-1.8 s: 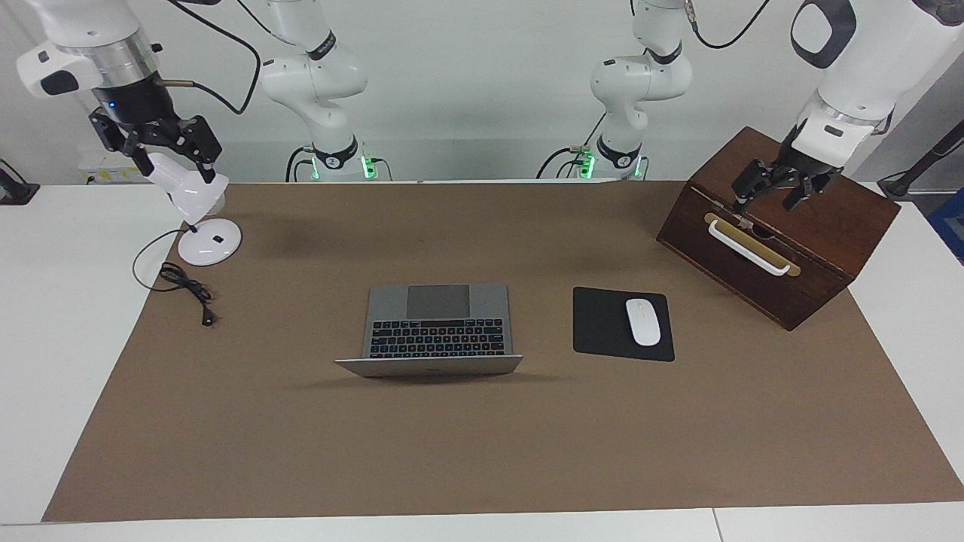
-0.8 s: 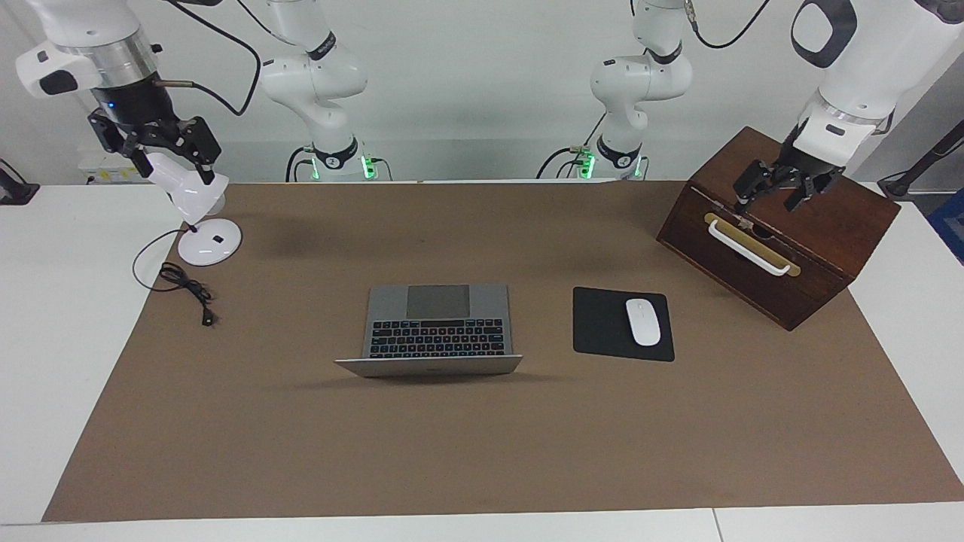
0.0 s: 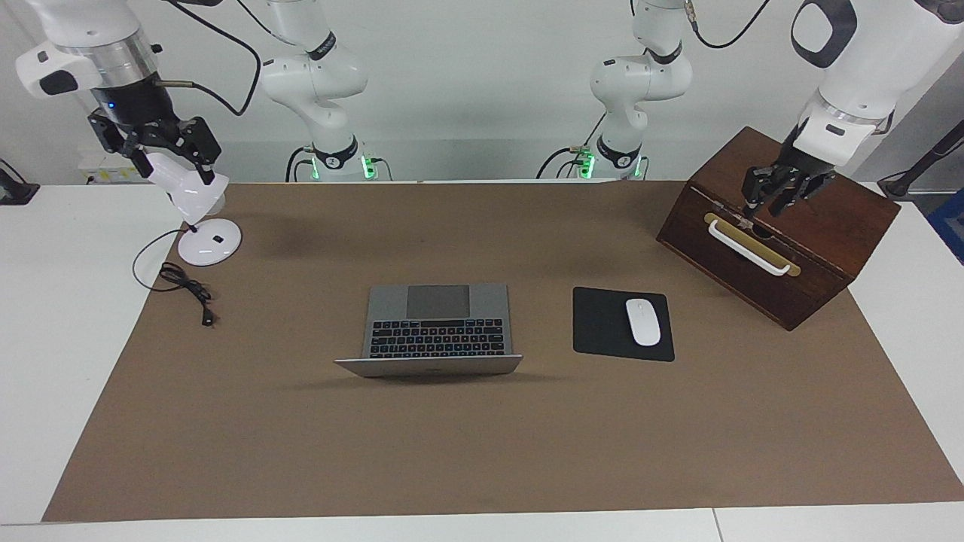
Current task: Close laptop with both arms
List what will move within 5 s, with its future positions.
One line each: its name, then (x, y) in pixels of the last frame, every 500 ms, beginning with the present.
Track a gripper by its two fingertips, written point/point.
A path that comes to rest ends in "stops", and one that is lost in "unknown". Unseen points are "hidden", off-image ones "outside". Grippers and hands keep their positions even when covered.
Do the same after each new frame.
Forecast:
robot's left gripper: (758, 213)/(765, 213) (760, 214)/(760, 214) (724, 233)/(724, 233) (655, 247)/(656, 247) (595, 258)/(595, 258) (534, 265)/(534, 265) (507, 270)/(507, 270) (492, 278)/(493, 278) stops
robot's right gripper: (150, 174)/(207, 181) (152, 176)/(210, 182) (155, 178)/(212, 184) (157, 178)/(214, 184) (171, 179)/(225, 185) stops

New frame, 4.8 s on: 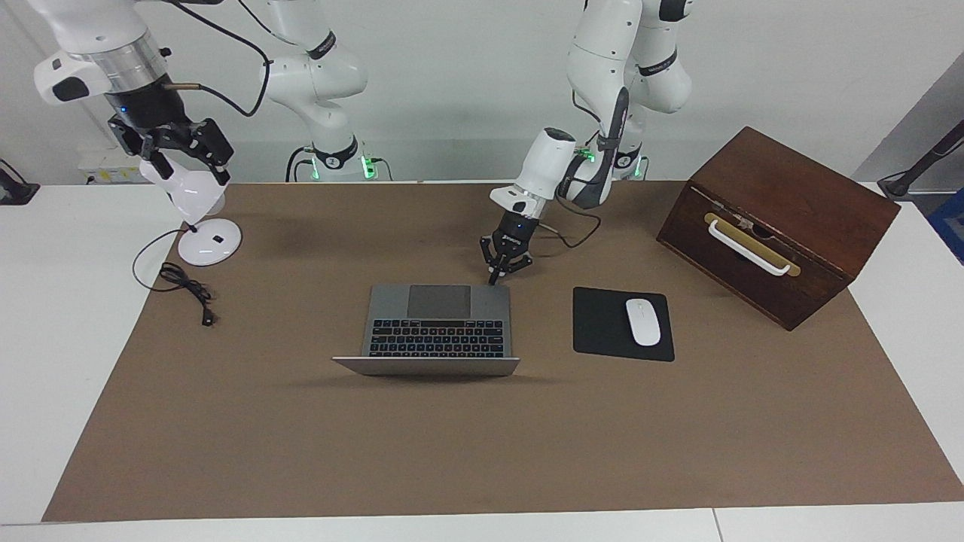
robot's right gripper: (170, 176)/(223, 182) (169, 176)/(222, 182) (168, 202)/(205, 205) (180, 252)/(180, 252) (157, 301)/(173, 302) (122, 350)/(165, 353) (136, 415)/(182, 416) (203, 449)/(211, 449) (297, 446)/(297, 446) (349, 436)/(350, 436) (365, 431)/(365, 432)

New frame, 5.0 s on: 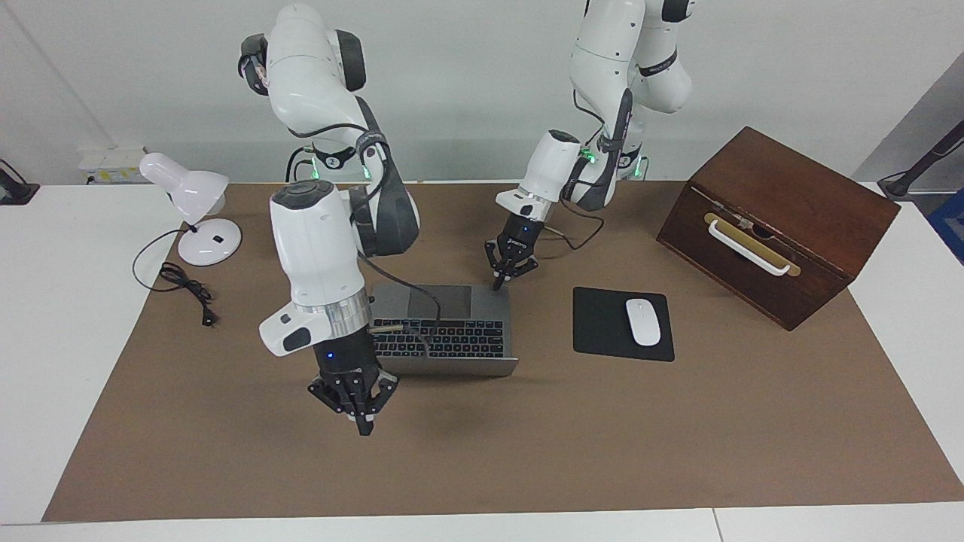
robot's right gripper: (365, 431)/(366, 431) (407, 419)/(407, 419) (439, 404)/(439, 404) (446, 392)/(447, 392) (446, 363)/(446, 363) (446, 340)/(446, 340) (442, 315)/(442, 315) (442, 308)/(442, 308) (419, 312)/(420, 312) (338, 322)/(339, 322) (244, 331)/(272, 330)

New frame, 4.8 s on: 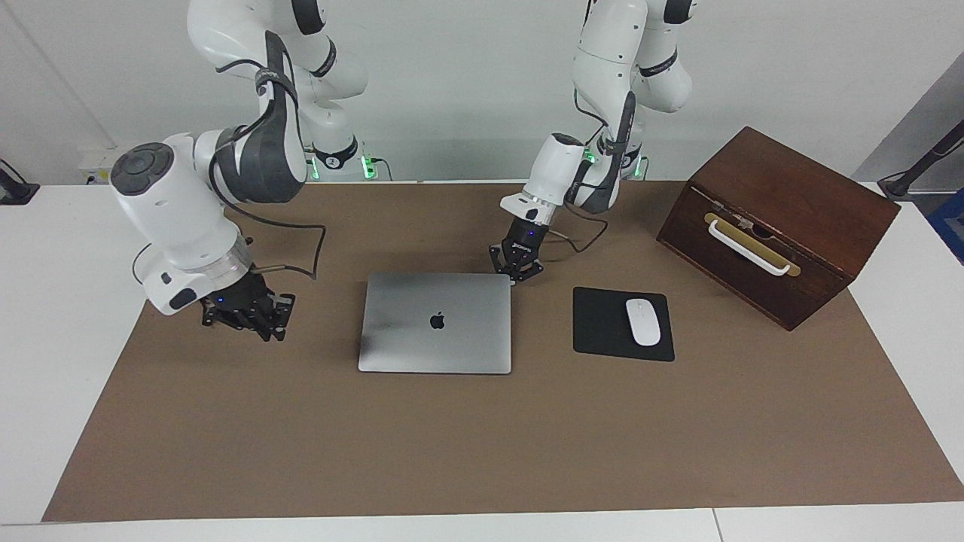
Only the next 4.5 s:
robot's left gripper: (501, 294)/(501, 294) (509, 285)/(509, 286) (529, 262)/(529, 262) (566, 237)/(566, 237) (617, 207)/(624, 208) (661, 195)/(705, 198) (716, 184)/(761, 183) (740, 189)/(786, 186) (732, 203)/(777, 200) (739, 203)/(786, 198)
robot's right gripper: (269, 337)/(280, 336) (218, 298)/(272, 294) (212, 269)/(264, 272) (184, 228)/(239, 233) (187, 217)/(244, 219) (193, 181)/(252, 182) (193, 179)/(250, 181) (199, 188)/(252, 191) stops

